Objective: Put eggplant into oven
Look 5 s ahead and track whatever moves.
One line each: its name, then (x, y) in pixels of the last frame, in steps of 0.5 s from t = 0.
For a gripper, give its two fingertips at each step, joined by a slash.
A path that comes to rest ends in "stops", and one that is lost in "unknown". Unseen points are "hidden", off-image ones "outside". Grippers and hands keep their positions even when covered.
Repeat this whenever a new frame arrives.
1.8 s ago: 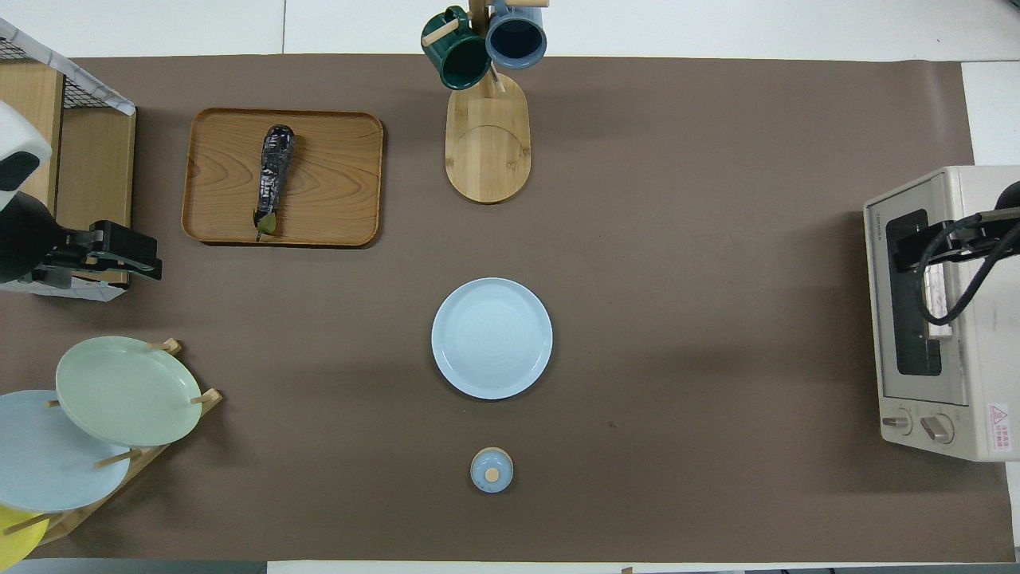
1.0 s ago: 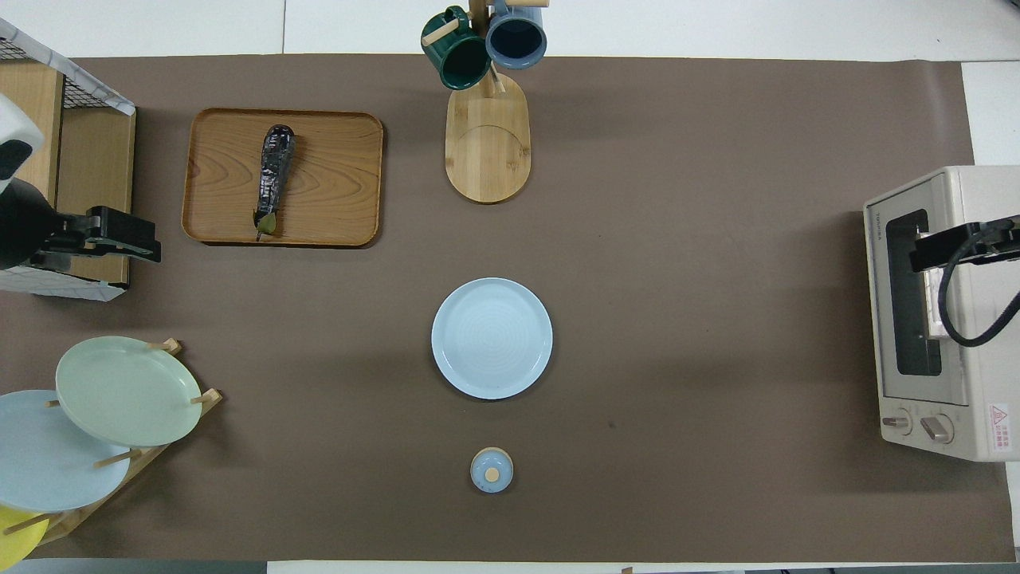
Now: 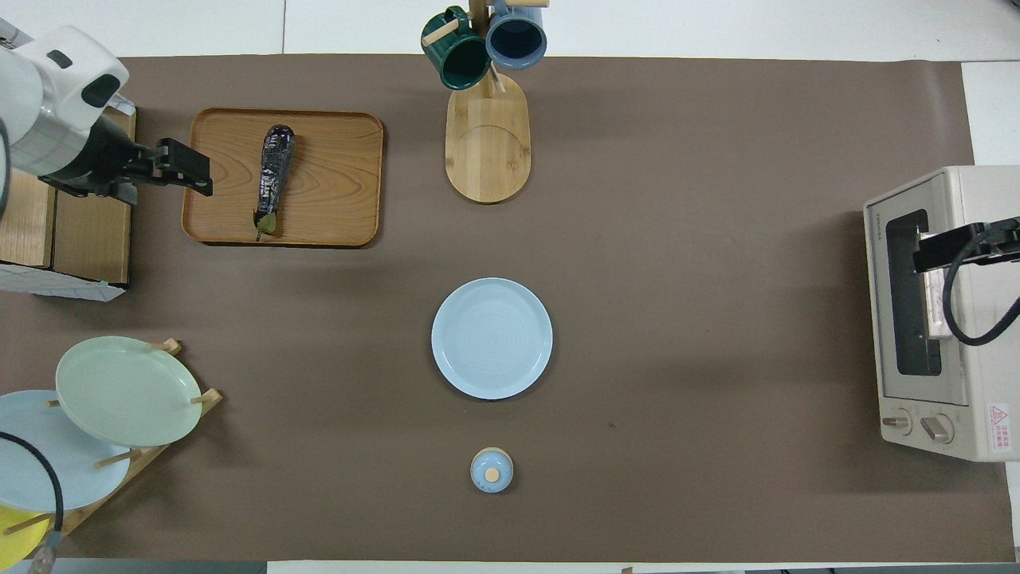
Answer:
dark purple eggplant: (273, 180) (273, 180) (273, 180) (273, 180) (271, 182) (264, 179) (346, 227) (445, 307) (482, 348) stops
robot's left gripper: (205, 182)/(134, 191) (256, 153)/(198, 154) (281, 157)/(228, 150) (291, 164)/(239, 155) (279, 170)/(256, 165) (277, 170)/(257, 167) (338, 201)/(313, 202) (465, 296)/(443, 297) (488, 330)/(467, 331) (494, 321)/(450, 323) (358, 236)/(292, 240)
robot's right gripper: (1012, 251)/(923, 261) (1012, 251)/(923, 261) (1012, 251)/(923, 262) (1012, 251)/(923, 262) (1012, 251)/(923, 262) (1012, 251)/(923, 262) (1011, 252)/(923, 262) (973, 245)/(935, 255) (913, 265)/(912, 265) (927, 285)/(926, 285) (946, 292)/(945, 292)

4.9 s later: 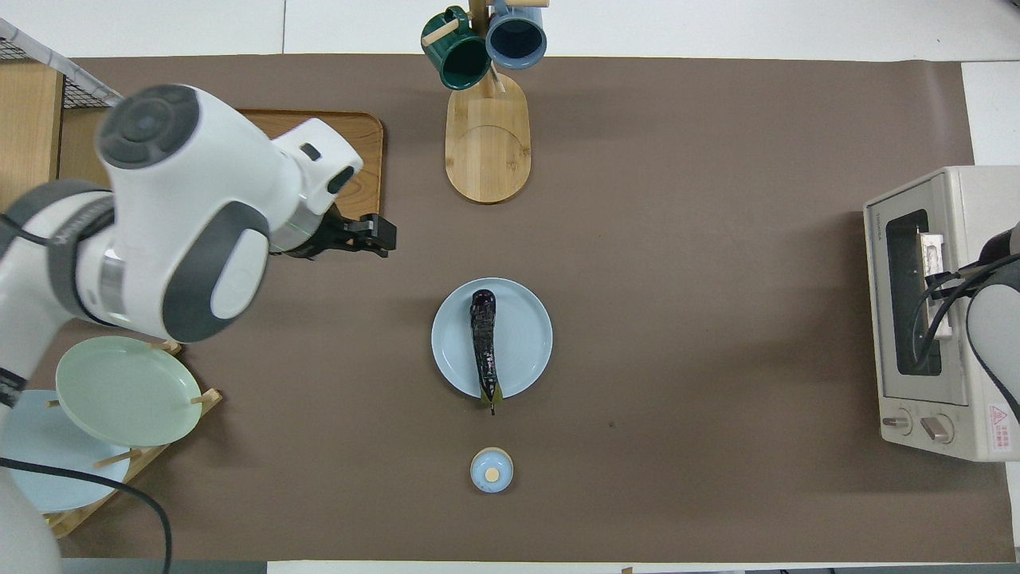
toaster oven door with glass window: (916, 290) (910, 290) (891, 291) (845, 296) (835, 298) stops
robot's left gripper: (378, 244)/(313, 248) (236, 214)/(165, 218) (174, 238)/(89, 238) (164, 261)/(77, 261) (173, 262)/(89, 263) (148, 259)/(61, 261) (141, 259)/(53, 262) (133, 258)/(45, 262) stops
robot's right gripper: (947, 292)/(946, 292) (935, 296)/(935, 296) (872, 296)/(872, 296) (796, 299)/(795, 299) (775, 302)/(775, 302) (767, 303)/(767, 303) (713, 291)/(713, 291) (574, 282)/(568, 283) (469, 305)/(442, 305) (449, 321)/(424, 323) (451, 335)/(426, 337)

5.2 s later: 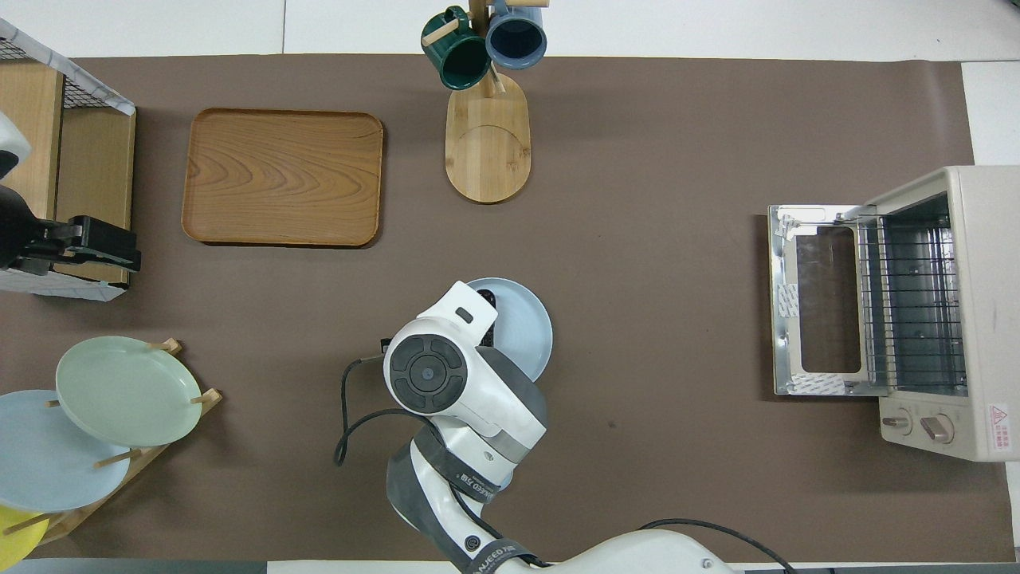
dark purple eggplant: (484, 344) (488, 344) (500, 341) hidden hidden hidden hidden hidden hidden hidden (923, 282)
light blue plate: (492, 338) (496, 338) (508, 336) (637, 275) hidden hidden (919, 290) (906, 296) hidden (910, 297) (910, 297)
robot's right gripper: (448, 336)/(424, 339) (450, 342)/(435, 343) (458, 344)/(456, 344) (546, 276)/(545, 276) (693, 249)/(691, 249) (813, 263)/(812, 263) (860, 280)/(858, 280) (861, 294)/(843, 294) (825, 279)/(803, 281) (756, 289)/(756, 289) (750, 303)/(750, 303)

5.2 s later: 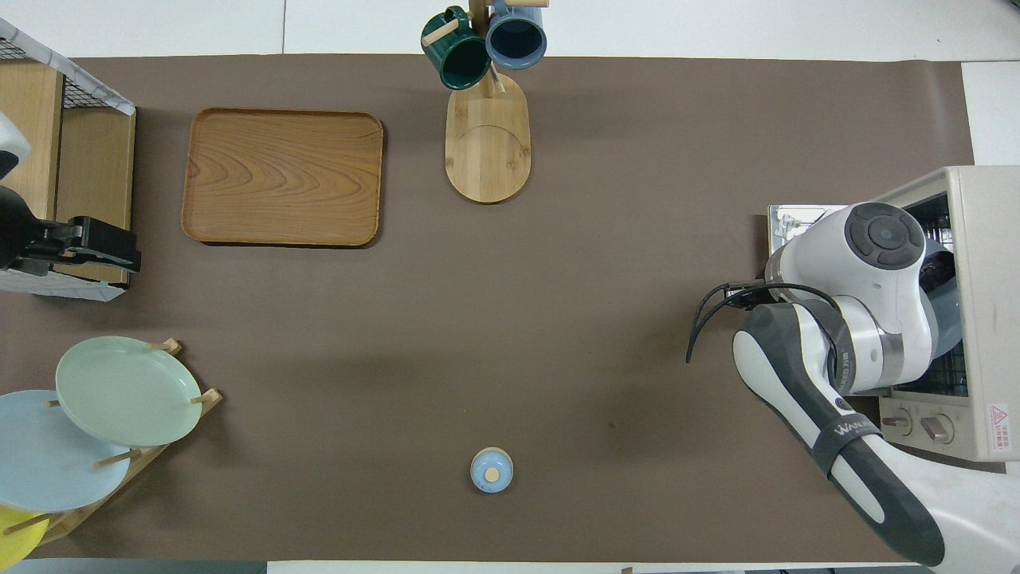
light blue plate: (910, 297) (910, 297) (910, 297) hidden hidden (953, 297) stops
toaster oven door with glass window: (827, 300) (827, 300) (839, 297) (868, 292) (900, 290) (916, 290) stops
robot's right gripper: (751, 305)/(750, 305) (764, 300)/(764, 300) (776, 297)/(776, 297) (869, 281)/(868, 281) (923, 284)/(921, 284) (959, 289)/(927, 297) (945, 290)/(911, 297) (982, 260)/(902, 276) (986, 257)/(905, 272) (995, 252)/(912, 267) (1001, 245)/(917, 260)

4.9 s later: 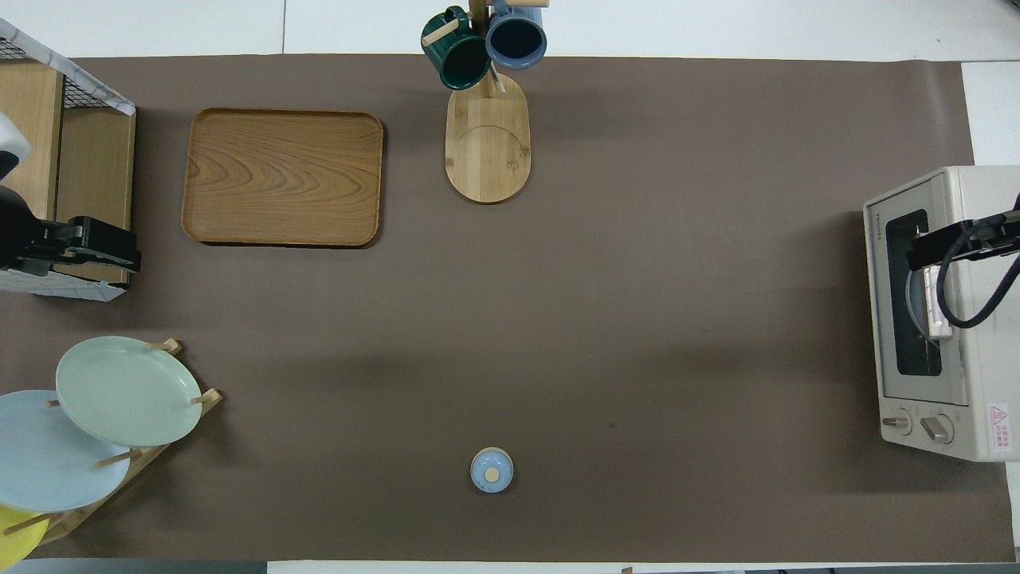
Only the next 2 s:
robot's right gripper: (1001, 245)/(917, 260) (992, 245)/(909, 260) (972, 244)/(886, 256) (973, 242)/(889, 252) (979, 239)/(894, 249)

